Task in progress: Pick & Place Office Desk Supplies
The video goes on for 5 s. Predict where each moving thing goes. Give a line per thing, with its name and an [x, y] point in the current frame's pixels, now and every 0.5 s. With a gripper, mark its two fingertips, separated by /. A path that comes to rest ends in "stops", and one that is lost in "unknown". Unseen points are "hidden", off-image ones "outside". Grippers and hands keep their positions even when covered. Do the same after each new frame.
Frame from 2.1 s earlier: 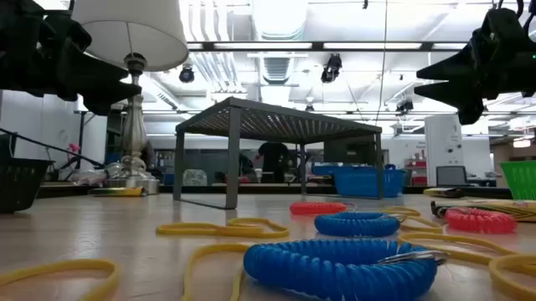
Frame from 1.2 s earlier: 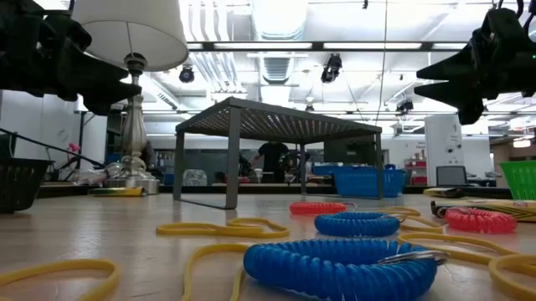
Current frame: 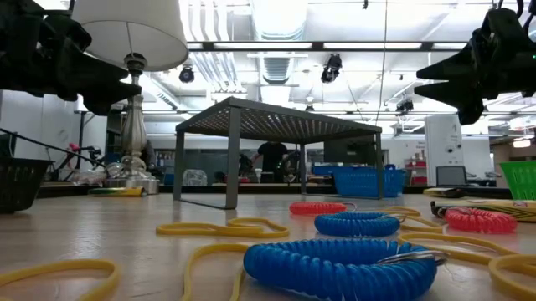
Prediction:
robot's right gripper: [415, 78]/[413, 92] [415, 78]/[413, 92] [415, 78]/[413, 92] [415, 78]/[413, 92] [415, 78]/[413, 92] [415, 74]/[413, 92] [415, 67]/[413, 81] [423, 49]/[415, 61] [418, 23]/[406, 35] [386, 63]/[374, 72] [382, 118]/[368, 122]

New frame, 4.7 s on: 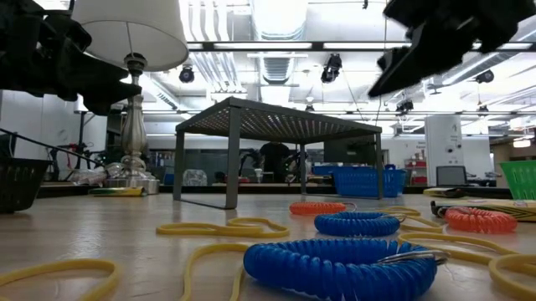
yellow rubber band: [409, 219] [409, 219] [409, 219] [409, 219] [409, 219] [409, 220] [399, 212] [385, 188] [379, 156] [400, 119] [453, 99]
robot's right gripper: [380, 95]/[369, 101] [393, 126]/[377, 129] [415, 193]/[394, 188] [411, 215]/[391, 206] [410, 219]/[391, 211] [401, 216]/[399, 215] [385, 196]/[385, 196] [382, 151]/[382, 151] [378, 105]/[378, 105] [408, 72]/[408, 72] [469, 42]/[468, 42]

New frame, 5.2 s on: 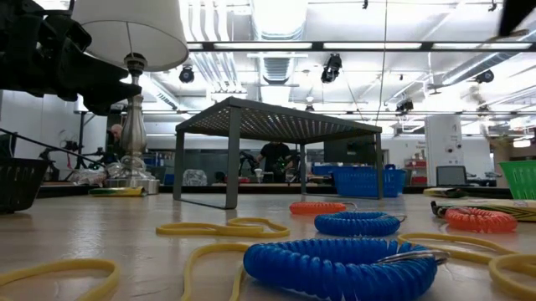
yellow rubber band: [487, 94] [514, 91] [526, 97] hidden hidden hidden hidden hidden hidden hidden hidden
robot's right gripper: [509, 37]/[509, 37] outside outside outside outside outside outside outside outside outside outside

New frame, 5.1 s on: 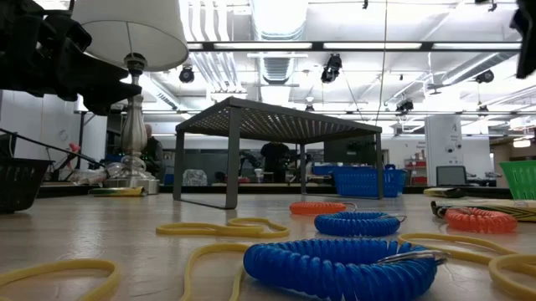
robot's right gripper: [530, 74]/[525, 77] [510, 29]/[502, 44] outside outside outside outside outside outside outside outside outside

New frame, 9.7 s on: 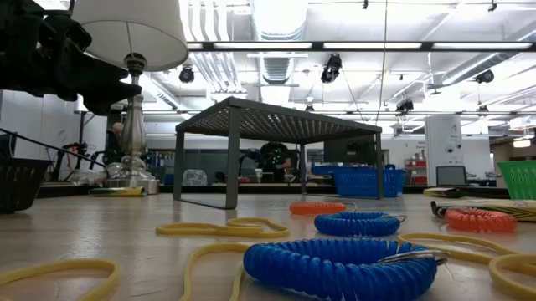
yellow rubber band: [518, 274] [518, 274] [518, 274] [518, 274] [518, 274] [520, 273] [525, 270] [528, 267] hidden hidden hidden

